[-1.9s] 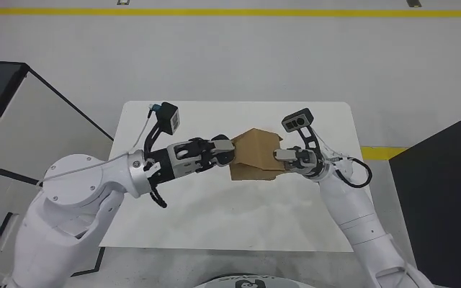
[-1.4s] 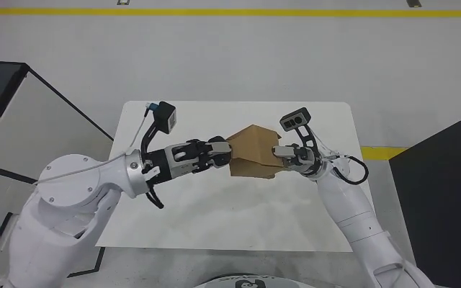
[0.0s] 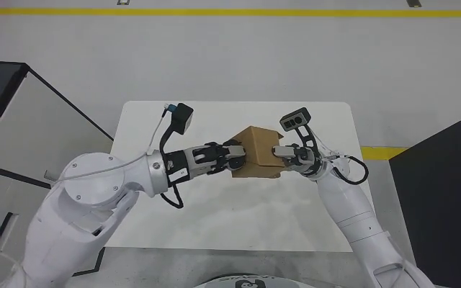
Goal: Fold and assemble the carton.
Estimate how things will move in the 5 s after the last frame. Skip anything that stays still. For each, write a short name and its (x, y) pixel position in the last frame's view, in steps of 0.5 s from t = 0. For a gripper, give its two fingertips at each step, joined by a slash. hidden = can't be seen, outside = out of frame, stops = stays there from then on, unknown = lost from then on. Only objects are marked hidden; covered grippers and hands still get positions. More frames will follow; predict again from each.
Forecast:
robot's left gripper: (246, 151)/(246, 150) (249, 151)/(250, 151) (251, 152)/(251, 151) (245, 147)/(245, 146) (240, 145)/(240, 144) (248, 148)/(248, 148) (246, 141)/(246, 140) (235, 135)/(236, 135) (212, 138)/(215, 106) (196, 138)/(187, 98) (196, 138)/(187, 98)
robot's right gripper: (268, 154)/(268, 154) (268, 154)/(268, 154) (268, 154)/(268, 154) (268, 154)/(268, 154) (267, 153)/(267, 154) (264, 157)/(263, 157) (265, 156)/(265, 156) (271, 154)/(270, 155) (273, 151)/(273, 151) (278, 146)/(277, 146) (274, 149)/(274, 149)

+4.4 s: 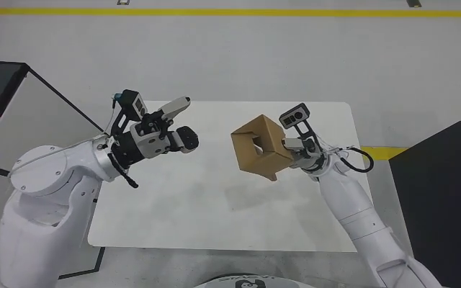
brown cardboard carton: (261, 147) (257, 146) (255, 145) (259, 141) (264, 141) (270, 142) (270, 142) (287, 134) (283, 130) (275, 135) (266, 141)
robot's left gripper: (196, 138)/(187, 98) (196, 138)/(187, 98) (196, 138)/(187, 98) (196, 137)/(186, 98) (187, 137)/(170, 94) (176, 135)/(156, 91) (157, 148)/(129, 101) stops
robot's right gripper: (278, 147)/(277, 147) (276, 147)/(276, 148) (272, 147)/(272, 147) (273, 146)/(272, 146) (287, 150)/(286, 150) (287, 151)/(286, 151) (287, 151)/(286, 151) (285, 146)/(284, 145) (274, 143)/(274, 143) (256, 147)/(256, 146) (253, 152)/(253, 152)

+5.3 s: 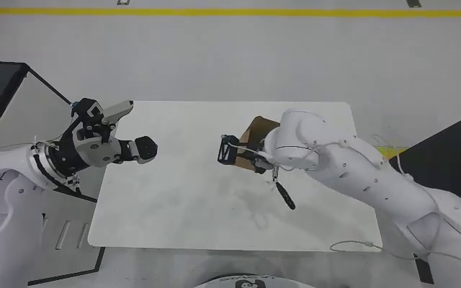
brown cardboard carton: (261, 145) (256, 147) (251, 148) (245, 151) (243, 154) stops
robot's right gripper: (254, 161)/(254, 160) (256, 162)/(256, 162) (249, 159)/(249, 158) (246, 163)/(246, 163) (244, 166)/(244, 164) (244, 167)/(244, 154) (248, 156)/(248, 156) (244, 158)/(244, 157) (239, 156)/(239, 156) (242, 157)/(242, 156) (244, 158)/(244, 158)

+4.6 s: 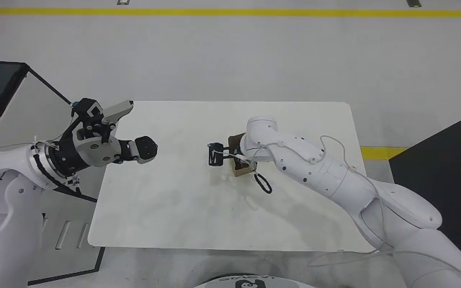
robot's right gripper: (242, 157)/(242, 156) (244, 159)/(244, 158) (241, 159)/(241, 159) (240, 161)/(240, 161) (239, 157)/(239, 157) (240, 161)/(240, 161) (237, 158)/(237, 158) (238, 155)/(238, 154) (244, 156)/(244, 156) (251, 159)/(251, 158) (262, 158)/(262, 158)

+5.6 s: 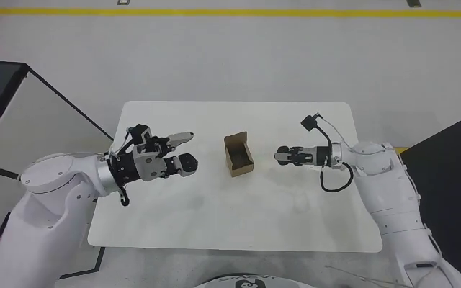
robot's left gripper: (196, 164)/(191, 132) (202, 152)/(202, 151) (212, 151)/(212, 150) (212, 147)/(212, 147) (209, 149)/(209, 149) (215, 147)/(215, 147) (220, 147)/(220, 147) (219, 146)/(219, 145) (218, 145)/(218, 144) (220, 146)/(220, 146) (225, 153)/(225, 153)
robot's right gripper: (275, 157)/(275, 157) (273, 158)/(273, 158) (265, 155)/(265, 155) (264, 154)/(264, 154) (264, 154)/(264, 154) (265, 156)/(265, 156) (260, 157)/(260, 157) (253, 159)/(254, 159) (250, 166)/(250, 166) (253, 157)/(253, 157) (248, 155)/(248, 155)

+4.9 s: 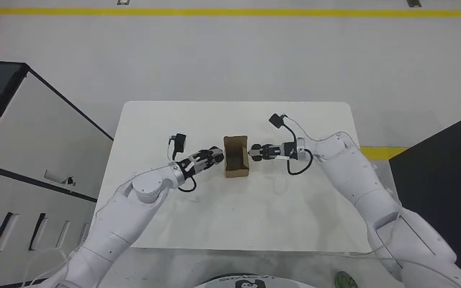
robot's left gripper: (223, 151)/(223, 150) (230, 155)/(230, 155) (231, 157)/(231, 157) (232, 156)/(232, 156) (232, 154)/(233, 154) (232, 154)/(232, 154) (232, 153)/(232, 153) (232, 154)/(232, 154) (232, 149)/(232, 148) (225, 156)/(235, 144) (228, 163)/(238, 155)
robot's right gripper: (249, 154)/(249, 154) (243, 157)/(243, 157) (240, 159)/(240, 158) (240, 160)/(240, 160) (240, 160)/(240, 160) (242, 159)/(242, 159) (241, 160)/(241, 160) (240, 159)/(240, 159) (242, 157)/(243, 157) (249, 156)/(253, 154) (260, 143)/(257, 143)

